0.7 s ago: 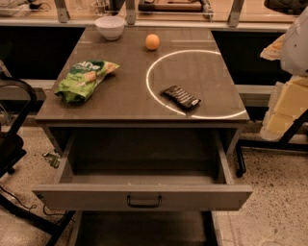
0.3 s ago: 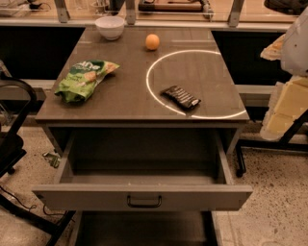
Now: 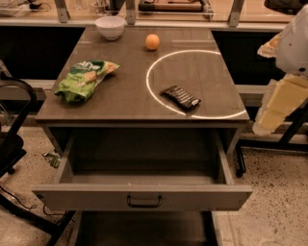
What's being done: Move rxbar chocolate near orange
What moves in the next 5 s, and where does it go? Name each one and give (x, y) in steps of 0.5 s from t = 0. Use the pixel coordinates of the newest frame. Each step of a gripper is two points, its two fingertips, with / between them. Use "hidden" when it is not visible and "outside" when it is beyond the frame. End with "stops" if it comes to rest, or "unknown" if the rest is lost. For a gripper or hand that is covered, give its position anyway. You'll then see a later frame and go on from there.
white gripper with yellow fingers: (258, 131)/(259, 52) (238, 120)/(254, 55) (218, 109)/(246, 56) (202, 98)/(238, 54) (191, 85)/(233, 47) (189, 87)/(232, 50) (182, 97)/(228, 65) (176, 108)/(220, 80) (169, 112)/(212, 86) (165, 112)/(206, 88) (166, 109)/(201, 88)

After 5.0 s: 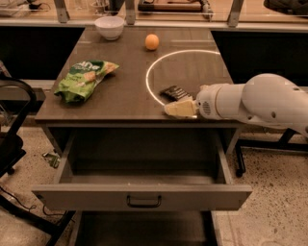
black rxbar chocolate bar: (180, 98) (180, 97) (182, 95) (184, 92) (190, 77) (197, 56) (201, 35) (203, 20) (199, 24) (191, 31) (187, 35)
white gripper with yellow fingers: (166, 109)/(201, 88) (173, 102)/(191, 90) (176, 97)/(189, 89) (178, 94)/(191, 86) (185, 78)/(197, 69) (192, 55)/(203, 48) (195, 33)/(205, 25) (197, 17)/(206, 9) (192, 21)/(202, 14) (185, 29)/(194, 23) (181, 33)/(189, 27)

